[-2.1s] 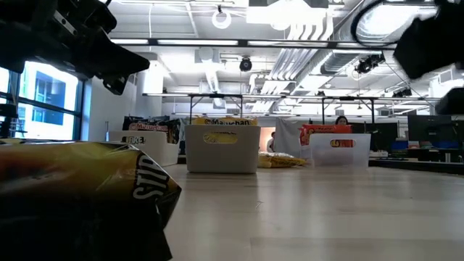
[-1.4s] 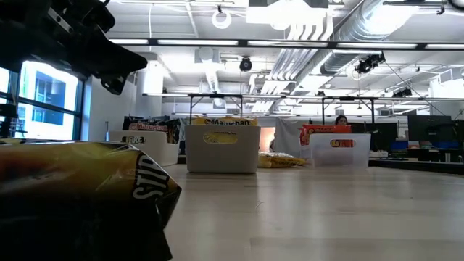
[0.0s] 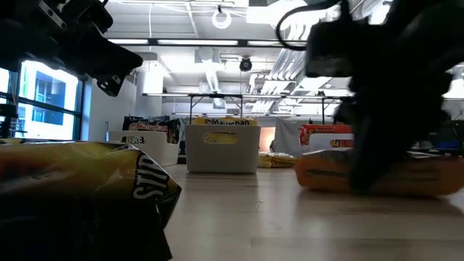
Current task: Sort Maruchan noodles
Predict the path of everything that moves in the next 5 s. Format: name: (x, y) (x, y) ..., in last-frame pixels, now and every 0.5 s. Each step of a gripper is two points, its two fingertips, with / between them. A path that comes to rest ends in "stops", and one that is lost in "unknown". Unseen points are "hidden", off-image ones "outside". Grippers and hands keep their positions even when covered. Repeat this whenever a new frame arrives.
red-orange Saucy Noods packet: (381, 174) (378, 171) (373, 169) (364, 177) (365, 170) (366, 163) (365, 167) (365, 171) (367, 174) (367, 166) (365, 155)
robot's left gripper: (142, 62)/(142, 62) (174, 92)/(174, 92) (226, 124)/(228, 116) (214, 141)/(218, 121) (199, 141)/(197, 114) (208, 133)/(216, 99) (251, 168)/(263, 128) (257, 185)/(257, 160) (265, 176)/(263, 173) (256, 184)/(256, 184) (273, 129)/(273, 129)
robot's right gripper: (355, 188)/(355, 188) (378, 135)/(378, 135) (335, 172)/(335, 172) (360, 139)/(360, 139) (357, 182)/(357, 182) (355, 185)/(355, 185) (353, 184)/(353, 184) (350, 182)/(350, 182) (349, 181)/(349, 181) (351, 180)/(350, 181) (351, 108)/(339, 128)

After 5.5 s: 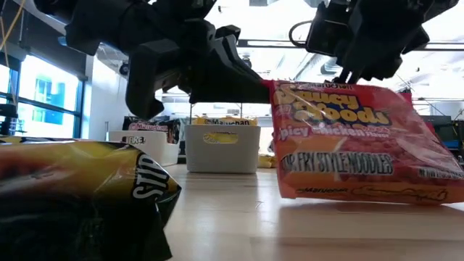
red-orange Saucy Noods packet: (364, 144) (364, 143) (361, 142) (355, 142) (347, 141) (335, 116) (328, 85) (332, 94) (331, 119) (328, 132) (328, 138)
robot's left gripper: (275, 97)/(275, 97) (275, 97)/(275, 97) (276, 96)/(276, 96) (276, 96)/(276, 96) (276, 94)/(276, 94) (226, 64)/(223, 61) (179, 58)/(176, 54) (166, 56)/(165, 55) (171, 72)/(171, 72) stops
robot's right gripper: (343, 71)/(322, 116) (343, 78)/(325, 133) (329, 88)/(320, 117) (342, 95)/(330, 136) (333, 109)/(330, 122) (327, 79)/(321, 95) (320, 68)/(315, 70) (333, 87)/(331, 88) (327, 114)/(324, 114) (328, 125)/(326, 126) (331, 134)/(328, 133)

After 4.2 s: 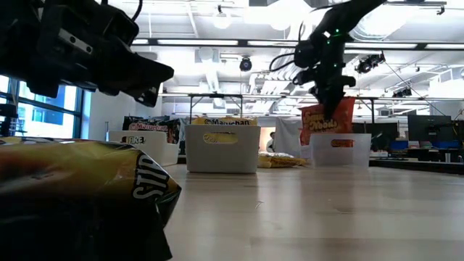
red-orange Saucy Noods packet: (328, 125) (328, 136) (329, 140) (330, 143) stops
robot's left gripper: (172, 73)/(172, 73) (172, 73)/(172, 73) (172, 73)/(172, 73) (174, 74)/(174, 74) (177, 79)/(177, 79) stops
robot's right gripper: (327, 119)/(325, 119) (327, 130)/(325, 130) (333, 134)/(329, 132) (330, 121)/(326, 118) (339, 141)/(339, 141) (343, 159)/(343, 159) (337, 158)/(337, 158) (337, 146)/(338, 145) (337, 145)/(338, 144) (343, 146)/(345, 145) (298, 110)/(299, 109)

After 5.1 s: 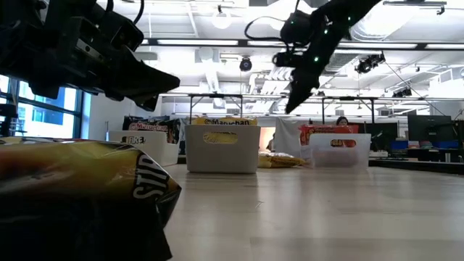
yellow creamy chicken ramen packet: (278, 160) (278, 160) (278, 160) (276, 159) (269, 125) (261, 91) (299, 122) (337, 154) (360, 173) (352, 172) (317, 170)
robot's left gripper: (179, 83)/(179, 83) (178, 85)/(178, 85) (178, 85)/(178, 85) (179, 86)/(179, 86) (180, 80)/(180, 80) (179, 68)/(179, 68) (178, 66)/(178, 66) (183, 47)/(183, 47) (187, 78)/(187, 78) (181, 98)/(181, 98) (177, 108)/(175, 101)
robot's right gripper: (288, 113)/(288, 110) (277, 154)/(276, 147) (272, 162)/(271, 157) (269, 157)/(269, 157) (258, 131)/(258, 131) (258, 78)/(258, 78) (284, 53)/(284, 53) (277, 108)/(277, 108) (419, 136)/(414, 137) (382, 175)/(381, 175) (391, 157)/(391, 157)

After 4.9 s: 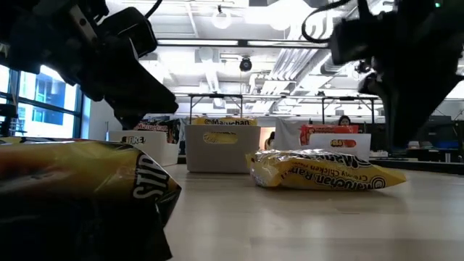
yellow creamy chicken ramen packet: (322, 170) (299, 170) (277, 170) (279, 170) (254, 170) (270, 151) (270, 146) (256, 143) (245, 138) (239, 127) (234, 115)
robot's left gripper: (177, 108)/(174, 102) (177, 109)/(176, 102) (183, 131)/(179, 121) (219, 173)/(220, 181) (229, 160)/(229, 160) (255, 116)/(255, 116) (256, 104)/(256, 104) (256, 98)/(256, 98) (254, 92)/(254, 92) (252, 88)/(252, 88) (250, 49)/(250, 49)
robot's right gripper: (393, 147)/(393, 147) (300, 144)/(300, 144) (326, 132)/(326, 132) (347, 155)/(347, 155) (310, 137)/(309, 138) (319, 107)/(316, 113) (283, 93)/(284, 113) (274, 99)/(270, 128) (248, 105)/(251, 128) (234, 98)/(244, 123) (228, 98)/(235, 108)

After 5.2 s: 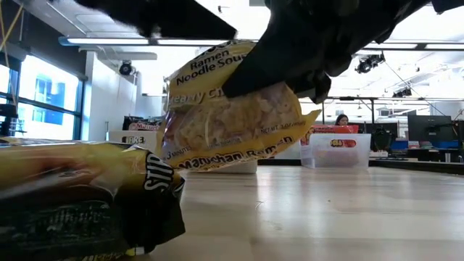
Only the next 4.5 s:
yellow creamy chicken ramen packet: (232, 111) (219, 109) (202, 98) (195, 89) (190, 88) (187, 82) (214, 92) (221, 117) (225, 132) (225, 138)
robot's left gripper: (237, 37)/(238, 37) (187, 36)/(176, 14) (196, 76)/(183, 55) (211, 81)/(199, 59) (198, 76)/(193, 68) (195, 66)/(189, 61) (219, 84)/(217, 83) (225, 111)/(223, 110) (228, 128)/(226, 128) (229, 117)/(225, 117)
robot's right gripper: (226, 94)/(232, 103) (215, 106)/(218, 109) (204, 92)/(206, 95) (198, 81)/(201, 85) (197, 79)/(202, 85) (256, 67)/(256, 70) (288, 79)/(288, 79) stops

